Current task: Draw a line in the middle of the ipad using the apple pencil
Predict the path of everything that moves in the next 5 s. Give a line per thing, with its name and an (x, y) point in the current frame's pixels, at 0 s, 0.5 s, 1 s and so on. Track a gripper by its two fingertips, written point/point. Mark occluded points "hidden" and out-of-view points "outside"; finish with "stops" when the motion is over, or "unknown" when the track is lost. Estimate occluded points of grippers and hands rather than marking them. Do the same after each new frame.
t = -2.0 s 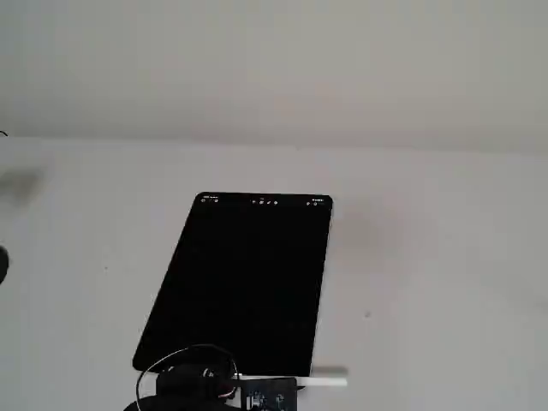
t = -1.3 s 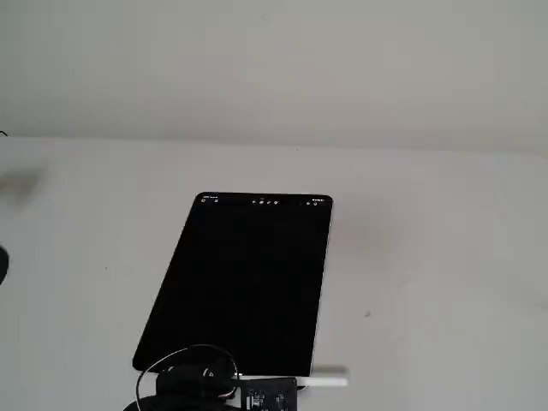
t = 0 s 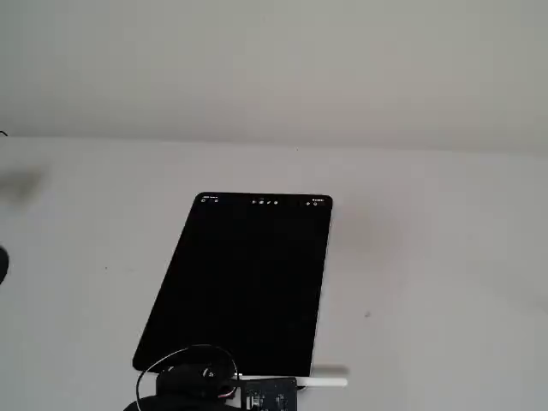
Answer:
white Apple Pencil: (274, 381) (255, 312) (224, 226) (230, 175) (240, 174) (251, 172) (247, 177) (239, 191) (229, 207) (223, 226) (220, 240)
black robot gripper: (221, 373)/(221, 386) (212, 330)/(218, 341) (206, 265)/(219, 269) (222, 213)/(235, 214) (233, 209)/(247, 209) (245, 205)/(259, 205) (245, 209)/(258, 207) (238, 222)/(252, 219) (230, 240)/(243, 235) (224, 258)/(237, 254) (221, 272)/(235, 267)

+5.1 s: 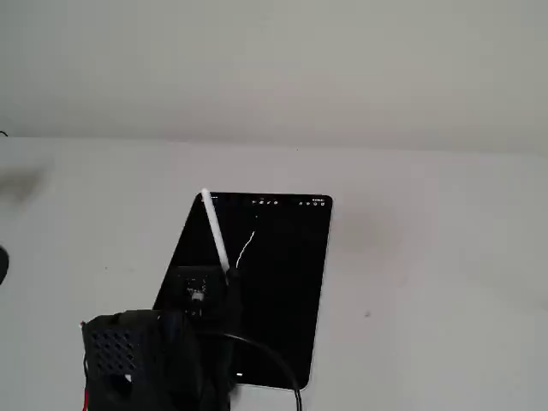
white Apple Pencil: (219, 242) (219, 242) (220, 242) (220, 238) (221, 216) (222, 194) (230, 217) (242, 270) (254, 323) (260, 354) (266, 379)
black robot gripper: (221, 274)/(235, 270) (221, 274)/(235, 270) (221, 274)/(235, 270) (219, 271)/(232, 267) (208, 253)/(221, 254) (197, 236)/(210, 241) (194, 251)/(204, 259) (196, 286)/(202, 297) (198, 322)/(200, 336) (205, 348)/(205, 361) (213, 371)/(213, 384)

